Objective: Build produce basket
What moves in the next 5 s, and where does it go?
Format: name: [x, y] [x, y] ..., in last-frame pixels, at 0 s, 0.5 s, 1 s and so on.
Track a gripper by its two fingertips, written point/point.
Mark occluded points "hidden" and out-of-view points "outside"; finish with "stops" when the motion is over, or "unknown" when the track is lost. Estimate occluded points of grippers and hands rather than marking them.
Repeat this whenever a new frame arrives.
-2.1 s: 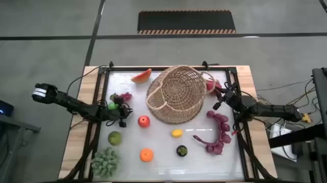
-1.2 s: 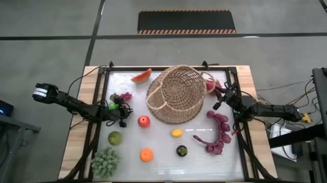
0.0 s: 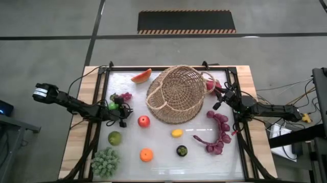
bright green apple: [114, 107] [114, 107] [114, 108] [114, 111] [116, 117] [122, 121] [123, 120] [121, 120] stops
robot's left gripper: [132, 109]/[133, 110] [132, 109]/[133, 110] [132, 109]/[133, 110] [134, 105]/[134, 106] [128, 98]/[129, 100] [128, 99]/[129, 100] [128, 97]/[128, 98] [120, 91]/[120, 92] [117, 86]/[117, 87] [115, 81]/[115, 82] [119, 71]/[120, 72]
robot's right gripper: [210, 90]/[210, 89] [210, 90]/[210, 89] [210, 90]/[210, 89] [210, 90]/[210, 89] [210, 90]/[210, 89] [210, 90]/[210, 89] [210, 90]/[210, 89] [210, 88]/[211, 87] [212, 85]/[213, 84] [217, 85]/[217, 84] [223, 84]/[223, 82]

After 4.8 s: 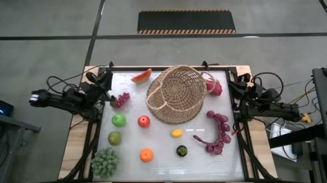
grapefruit wedge: [142, 77] [142, 77] [142, 77] [142, 77] [142, 77] [142, 77] [142, 77] [142, 77] [138, 63] [147, 63] [170, 76]
robot's left gripper: [117, 74]/[118, 75] [125, 68]/[126, 69] [140, 61]/[140, 61] [140, 68]/[140, 68] [138, 69]/[139, 71] [138, 69]/[140, 76] [140, 72]/[142, 78] [140, 75]/[141, 78] [136, 66]/[136, 67] [143, 61]/[143, 62] [171, 81]/[171, 82]

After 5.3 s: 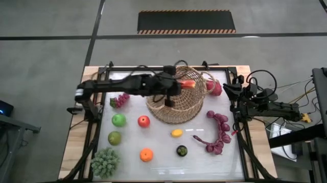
grapefruit wedge: [185, 84] [187, 88] [187, 97] [184, 103] [183, 106] stops
robot's left gripper: [183, 85]/[183, 86] [185, 89]/[185, 90] [182, 87]/[181, 90] [182, 85]/[182, 89] [179, 94]/[178, 98] [171, 93]/[171, 97] [167, 92]/[167, 96] stops
robot's right gripper: [215, 88]/[215, 87] [214, 89]/[214, 88] [214, 89]/[214, 88] [213, 90]/[213, 88] [213, 98]/[213, 97] [210, 112]/[209, 111] [205, 132]/[204, 131] [202, 145]/[202, 145] [206, 141]/[206, 141] [205, 146]/[206, 141] [205, 147]/[206, 139]

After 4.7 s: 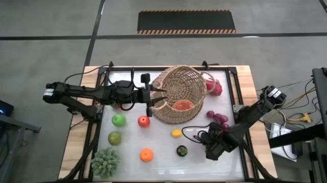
large purple grape bunch: [218, 133] [217, 133] [209, 138] [202, 142] [193, 123] [190, 95] [184, 92] [178, 89] [175, 87] [175, 88] [176, 90]
robot's left gripper: [167, 92]/[167, 96] [167, 92]/[167, 97] [166, 91]/[167, 96] [166, 91]/[167, 96] [166, 91]/[167, 96] [165, 90]/[166, 95] [165, 90]/[165, 95] [156, 86]/[157, 91] [152, 86]/[153, 91] stops
robot's right gripper: [206, 146]/[207, 138] [205, 144]/[205, 142] [202, 149]/[202, 149] [204, 148]/[204, 148] [203, 124]/[203, 124] [192, 92]/[192, 92] [179, 81]/[180, 80] [170, 81]/[170, 80] [168, 82]/[169, 82] [168, 84]/[170, 82] [168, 84]/[172, 80]

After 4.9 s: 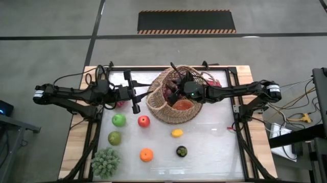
red apple: [144, 121] [144, 121] [144, 121] [144, 121] [144, 121] [144, 121] [144, 121] [144, 121] [145, 121] [148, 122] [155, 124]
robot's left gripper: [152, 86]/[153, 91] [153, 87]/[153, 91] [153, 89]/[154, 94] [148, 92]/[150, 96] [135, 106]/[136, 110] [136, 118]/[137, 122] [139, 114]/[139, 125] [142, 114]/[142, 125] [141, 116]/[142, 124] [143, 120]/[143, 126] [152, 119]/[151, 126]
robot's right gripper: [167, 85]/[171, 81] [176, 85]/[179, 80] [187, 111]/[187, 105] [193, 123]/[192, 117] [193, 123]/[192, 117] [194, 124]/[193, 118] [194, 124]/[193, 117] [194, 124]/[193, 117] [194, 124]/[193, 118] [194, 124]/[193, 118] [197, 124]/[196, 118]

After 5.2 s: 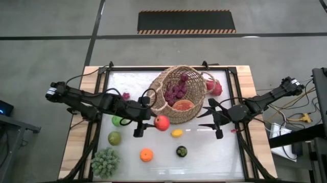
red apple: [161, 123] [177, 107] [189, 91] [193, 86] [191, 90] [189, 94] stops
robot's left gripper: [158, 118]/[156, 126] [172, 101]/[172, 110] [186, 84]/[188, 92] [187, 83]/[189, 89] [187, 85]/[189, 92] [188, 84]/[190, 92] [188, 90]/[188, 100] [176, 105]/[175, 116] [167, 101]/[167, 112] [165, 95]/[166, 106] [162, 89]/[164, 99]
robot's right gripper: [198, 125]/[197, 119] [206, 123]/[204, 118] [206, 124]/[204, 118] [206, 124]/[205, 118] [206, 124]/[204, 118] [206, 124]/[204, 118] [205, 120]/[204, 115] [197, 110]/[198, 101] [189, 82]/[193, 74] [205, 63]/[211, 60] [211, 64]/[217, 62]

